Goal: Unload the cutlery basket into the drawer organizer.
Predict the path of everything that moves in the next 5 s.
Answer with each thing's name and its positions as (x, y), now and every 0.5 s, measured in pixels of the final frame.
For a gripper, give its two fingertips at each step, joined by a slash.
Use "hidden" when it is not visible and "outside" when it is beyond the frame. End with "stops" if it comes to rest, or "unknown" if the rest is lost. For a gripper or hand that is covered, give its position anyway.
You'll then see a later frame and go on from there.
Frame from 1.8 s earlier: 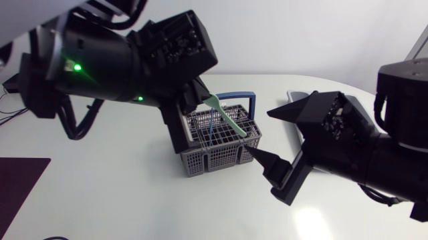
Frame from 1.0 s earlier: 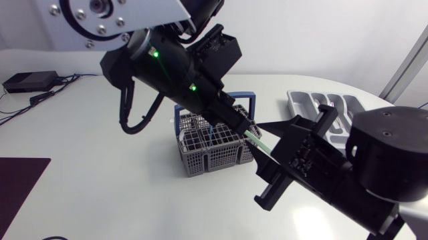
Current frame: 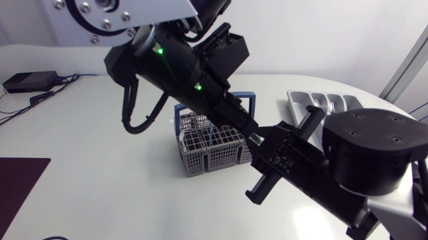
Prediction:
light green plastic spoon: (261, 141) (281, 148) (301, 155) (324, 160) (358, 153) (365, 156) (366, 160) (366, 163) (366, 163) (366, 163) hidden
robot's left gripper: (236, 128)/(238, 129) (233, 120)/(243, 128) (195, 85)/(214, 99) (174, 120)/(187, 139) (174, 122)/(187, 142) (178, 129)/(190, 148) (181, 125)/(193, 145) (173, 122)/(188, 141) (170, 135)/(186, 150) (172, 131)/(186, 143) (179, 134)/(183, 138)
robot's right gripper: (244, 137)/(249, 130) (247, 140)/(249, 138) (279, 150)/(280, 148) (311, 160)/(311, 158) (349, 149)/(350, 147) (355, 159)/(355, 157) (355, 160)/(355, 142) (334, 146)/(340, 118) (294, 152)/(305, 123) (270, 155)/(284, 124) (270, 159)/(284, 127)

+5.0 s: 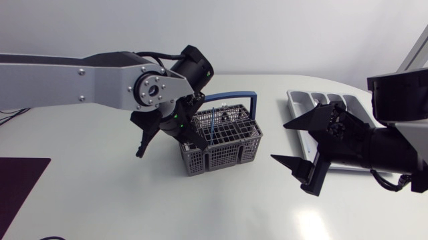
white plastic spoon: hidden (187, 141) (181, 130) (176, 118) (179, 110) (199, 121) (210, 127) (215, 127) (216, 128) (241, 132) (306, 133)
robot's left gripper: (179, 134)/(183, 138) (180, 129)/(181, 130) (176, 112)/(177, 113) (171, 110)/(172, 111) (169, 97)/(171, 99) (179, 108)/(180, 109) (195, 114)/(196, 114) (198, 116)/(200, 117) (198, 117)/(200, 117) (184, 100)/(200, 104) (180, 96)/(201, 103)
robot's right gripper: (270, 159)/(284, 127) (271, 160)/(285, 129) (269, 162)/(282, 130) (258, 160)/(272, 128) (245, 164)/(260, 130) (218, 149)/(236, 117) (202, 135)/(221, 109) (208, 127)/(215, 118) (210, 126)/(211, 124) (221, 136)/(221, 136) (302, 134)/(302, 134)

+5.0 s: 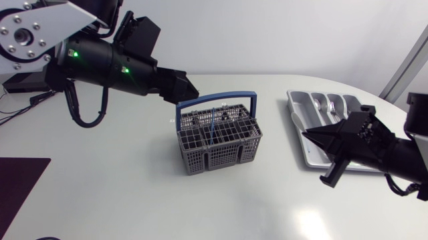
white plastic spoon: (306, 133) (342, 147) (363, 148) (360, 152) (356, 157) (353, 160) stops
robot's left gripper: (180, 96)/(201, 103) (186, 101)/(208, 110) (186, 104)/(207, 114) (185, 106)/(207, 116) (184, 108)/(206, 119) (188, 128)/(209, 144) (204, 131)/(224, 149) (208, 129)/(229, 146) (201, 139)/(221, 153) (208, 132)/(230, 148) (207, 131)/(229, 145)
robot's right gripper: (302, 134)/(302, 134) (338, 147)/(338, 147) (360, 149)/(360, 149) (356, 157)/(357, 156) (360, 158)/(370, 139) (325, 141)/(342, 114) (294, 144)/(312, 119) (293, 144)/(312, 120) (292, 144)/(311, 120) (292, 143)/(311, 119) (288, 147)/(306, 124)

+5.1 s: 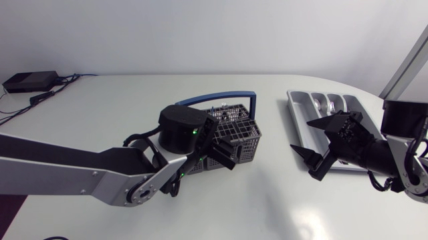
blue chopstick: (211, 132) (211, 132) hidden hidden hidden hidden hidden (214, 115) (216, 114) (222, 115) (230, 120)
robot's left gripper: (209, 128)/(231, 142) (210, 122)/(231, 133) (209, 118)/(228, 127) (213, 117)/(222, 122) (216, 115)/(220, 116) (215, 115)/(218, 116) (220, 114)/(222, 116) (218, 94)/(221, 95) (218, 87)/(221, 89) (228, 95)/(231, 97) (239, 98)/(242, 99)
robot's right gripper: (289, 147)/(307, 124) (293, 147)/(310, 126) (293, 150)/(311, 128) (294, 151)/(311, 130) (294, 152)/(311, 130) (294, 154)/(311, 132) (293, 154)/(311, 132) (289, 152)/(307, 128) (276, 155)/(293, 128) (256, 156)/(266, 128) (242, 144)/(248, 128)

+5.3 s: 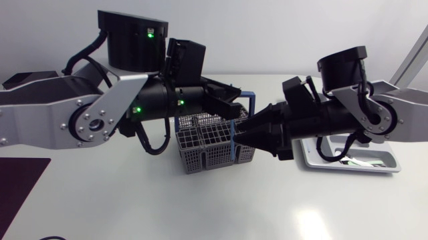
blue chopstick: (232, 123) (232, 123) (231, 123) (231, 122) (231, 123) (235, 123) (239, 123) (242, 131) (267, 131) (307, 124) (314, 131)
robot's left gripper: (240, 98)/(243, 99) (242, 97)/(245, 98) (243, 96)/(246, 97) (243, 95)/(246, 96) (244, 96)/(246, 97) (241, 94)/(243, 95) (239, 95)/(242, 96) (231, 89)/(242, 93) (205, 74)/(236, 85) (166, 53)/(200, 68) (160, 79)/(190, 95)
robot's right gripper: (232, 140)/(236, 128) (229, 137)/(230, 134) (228, 137)/(230, 134) (222, 136)/(226, 129) (225, 132)/(225, 132) (230, 131)/(230, 131) (236, 133)/(237, 132) (240, 139)/(240, 139) (261, 139)/(261, 139) (311, 125)/(311, 125) (311, 135)/(312, 135)

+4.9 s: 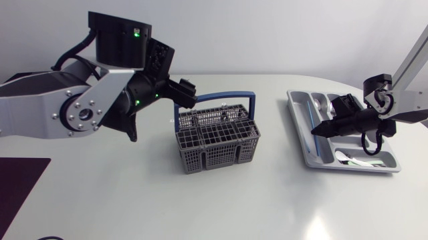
blue chopstick: (314, 129) (315, 136) (316, 141) stops
grey cutlery basket with blue handle: (217, 135) (217, 135) (216, 135) (212, 133) (209, 130) (211, 129) stops
robot's left gripper: (160, 73)/(191, 89) (152, 92)/(182, 109) (149, 123)/(176, 141) (153, 127)/(177, 143) (156, 117)/(179, 133) (160, 118)/(182, 134) (144, 105)/(169, 120) (92, 89)/(127, 105) (38, 90)/(85, 107) (34, 110)/(82, 124) (49, 138)/(90, 144)
robot's right gripper: (312, 134)/(312, 134) (308, 129)/(323, 127) (267, 127)/(286, 119) (249, 136)/(269, 127) (249, 137)/(269, 128) (252, 136)/(273, 127) (261, 131)/(285, 120) (303, 118)/(335, 106) (330, 121)/(369, 107) (340, 131)/(383, 119) (338, 143)/(380, 139)

